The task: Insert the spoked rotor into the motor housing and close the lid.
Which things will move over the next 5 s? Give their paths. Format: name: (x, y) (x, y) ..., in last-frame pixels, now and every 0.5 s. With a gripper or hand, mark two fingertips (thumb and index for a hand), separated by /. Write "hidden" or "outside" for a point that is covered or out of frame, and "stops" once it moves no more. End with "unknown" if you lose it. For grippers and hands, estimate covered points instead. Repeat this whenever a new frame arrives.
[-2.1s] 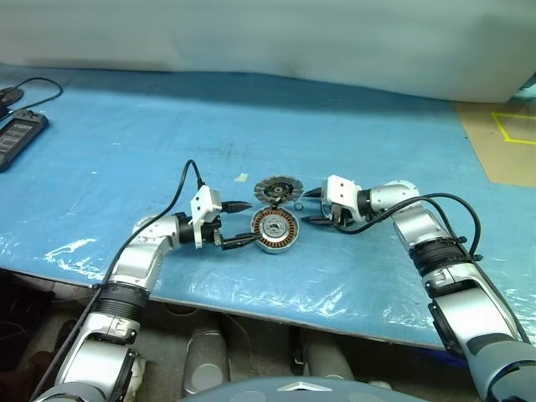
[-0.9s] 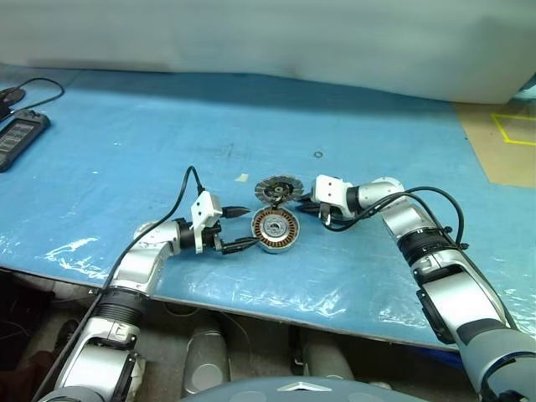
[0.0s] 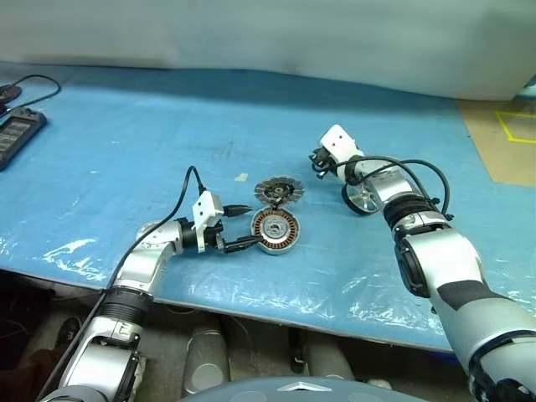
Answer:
left gripper: (253, 208)/(264, 239) (250, 209)/(262, 238) (249, 209)/(261, 238) (248, 209)/(260, 237) (246, 210)/(258, 238) (245, 207)/(257, 236) (247, 192)/(258, 220) (241, 176)/(254, 203) (225, 168)/(244, 191) (231, 172)/(250, 194) (229, 181)/(249, 203)
right gripper: (313, 152)/(309, 157) (311, 146)/(307, 154) (312, 147)/(308, 157) (312, 148)/(310, 159) (311, 147)/(310, 160) (311, 144)/(308, 162) (318, 137)/(311, 150) (342, 146)/(328, 148) (375, 145)/(372, 158) (333, 127)/(328, 131) (304, 143)/(307, 153)
human hand: outside outside outside outside outside outside outside outside (521, 326)/(523, 312) (520, 315)/(518, 307) (525, 307)/(523, 294)

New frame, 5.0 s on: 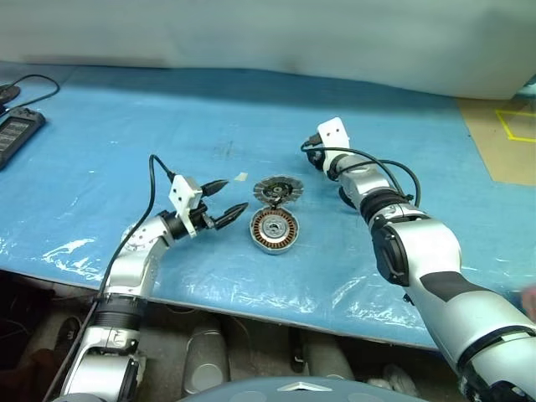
small dark ring washer: hidden (318, 152) (318, 153) (319, 154) (320, 156) (322, 163) (318, 168) (320, 170) (328, 156) (331, 171) (308, 230)
spoked rotor with black rim: (358, 194) (358, 194) (358, 194) (357, 194) (358, 194) (363, 197) (364, 200) (367, 201) (370, 203) stops
left gripper: (229, 181)/(249, 203) (226, 182)/(247, 205) (227, 183)/(247, 205) (229, 183)/(248, 205) (231, 184)/(250, 206) (229, 185)/(248, 207) (230, 186)/(249, 208) (230, 187)/(250, 209) (237, 192)/(253, 217) (242, 197)/(256, 224) (244, 200)/(256, 229)
right gripper: (304, 143)/(307, 153) (311, 143)/(314, 154) (313, 146)/(314, 156) (314, 150)/(313, 159) (318, 153)/(313, 161) (329, 156)/(318, 159) (325, 163)/(314, 165) (324, 166)/(316, 169) (331, 153)/(325, 157) (330, 166)/(327, 173) (303, 224)/(307, 236)
human hand: (525, 307)/(523, 294) (379, 140)/(367, 152) outside outside outside outside outside outside outside outside outside

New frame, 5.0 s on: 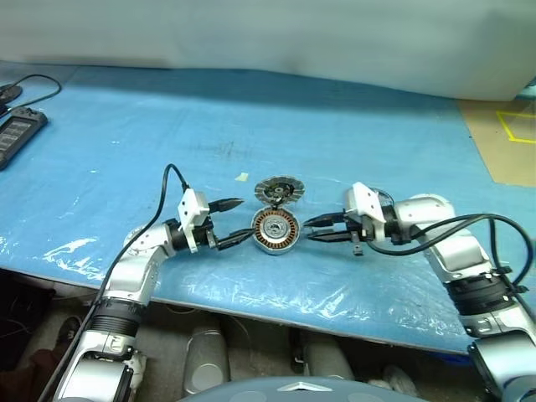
small dark ring washer: (308, 230) (289, 229) (281, 228) (274, 227) (275, 226) (277, 229) stops
left gripper: (244, 200)/(256, 229) (246, 204)/(258, 235) (247, 208)/(258, 239) (247, 210)/(258, 241) (246, 211)/(257, 242) (246, 212)/(256, 242) stops
right gripper: (303, 224)/(307, 236) (286, 222)/(288, 235) (278, 221)/(280, 234) (271, 220)/(271, 233) (272, 218)/(273, 231) (271, 211)/(270, 243) (269, 211)/(267, 247) (269, 221)/(270, 232) (271, 226)/(272, 231) stops

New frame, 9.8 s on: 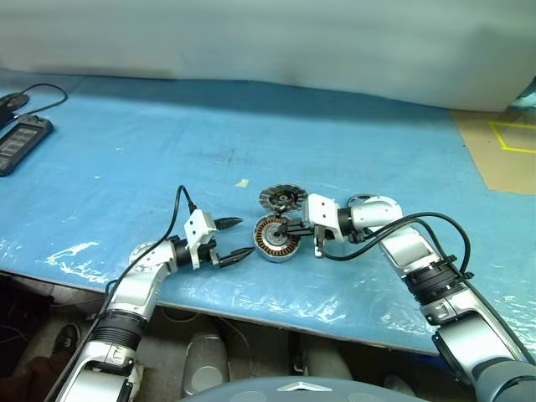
right gripper: (277, 228)/(275, 234) (276, 231)/(275, 235) (274, 232)/(274, 235) (273, 232)/(274, 236) (273, 232)/(274, 236) (283, 230)/(284, 234) (297, 226)/(298, 230) (299, 223)/(299, 226) (307, 224)/(307, 228) (309, 226)/(309, 229) (311, 226)/(311, 229)
human hand: outside outside outside outside outside outside outside (493, 276)/(487, 266) (508, 311)/(502, 297) (521, 255)/(512, 243) (386, 229)/(374, 225)

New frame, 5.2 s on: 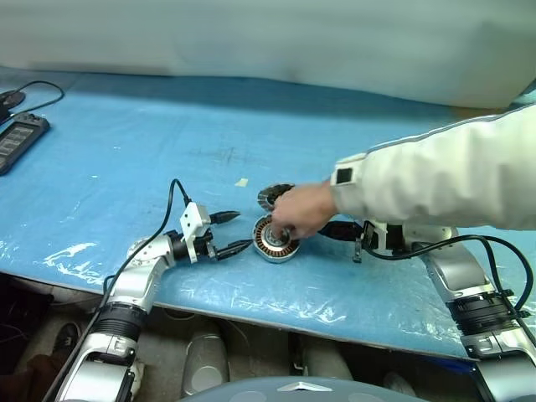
small dark ring washer: (277, 234) (277, 234) (276, 233) (300, 193) (307, 206) (310, 211) (310, 211) (310, 211) (307, 214) (301, 220) (295, 226)
right gripper: (312, 226)/(312, 229) (312, 226)/(312, 229) (312, 224)/(312, 227) (317, 221)/(317, 224) (331, 212)/(330, 215) (327, 201)/(324, 209) (313, 199)/(305, 214) (307, 204)/(299, 218) (304, 205)/(297, 220) (297, 212)/(294, 226) (290, 219)/(290, 233)
human hand: (290, 236)/(276, 237) (282, 235)/(271, 234) (279, 233)/(271, 233) (304, 191)/(298, 188) (317, 202)/(305, 195) (404, 210)/(399, 207) (517, 250)/(518, 239) outside (531, 294)/(534, 287) stops

